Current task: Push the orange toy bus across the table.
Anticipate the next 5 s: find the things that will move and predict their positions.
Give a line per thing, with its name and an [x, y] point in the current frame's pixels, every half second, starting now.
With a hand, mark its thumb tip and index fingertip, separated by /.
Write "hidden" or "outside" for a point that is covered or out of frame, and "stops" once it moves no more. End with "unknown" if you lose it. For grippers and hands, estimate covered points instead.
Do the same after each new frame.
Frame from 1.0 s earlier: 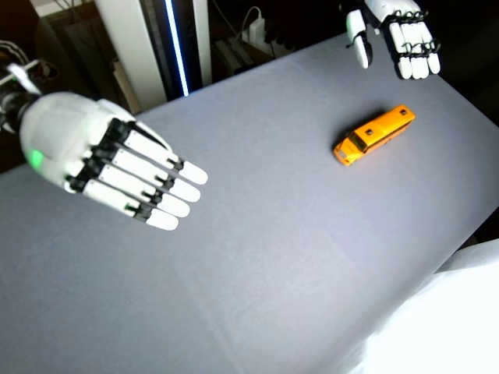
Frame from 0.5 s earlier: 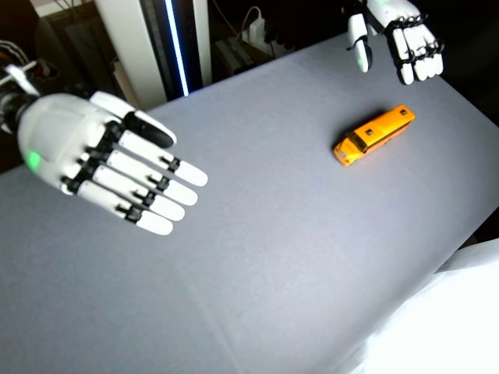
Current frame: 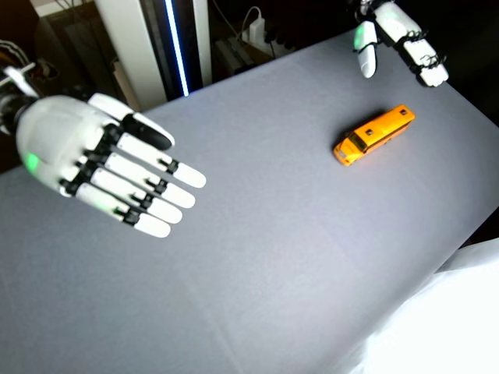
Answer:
orange toy bus: [373, 135] [373, 135] [373, 135] [373, 136] [369, 138] [359, 144] [348, 150] [336, 158] [316, 168] [291, 181] [267, 194]
right robot hand: [368, 76]/[433, 85] [366, 91]/[417, 105] [364, 93]/[414, 108] [363, 95]/[411, 111] [360, 97]/[407, 115] [355, 98]/[398, 118] [346, 98]/[386, 122] [334, 106]/[369, 133] [317, 109]/[350, 141] [298, 111]/[327, 147] [279, 113]/[305, 152]

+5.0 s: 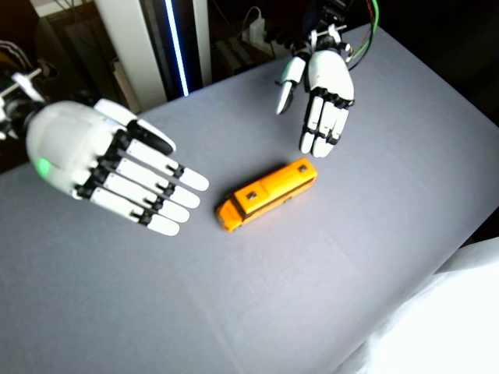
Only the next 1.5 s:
orange toy bus: [267, 194] [249, 203] [238, 210] [235, 212]
right robot hand: [279, 113]/[305, 152] [259, 117]/[278, 157] [248, 122]/[264, 164] [250, 119]/[270, 162]

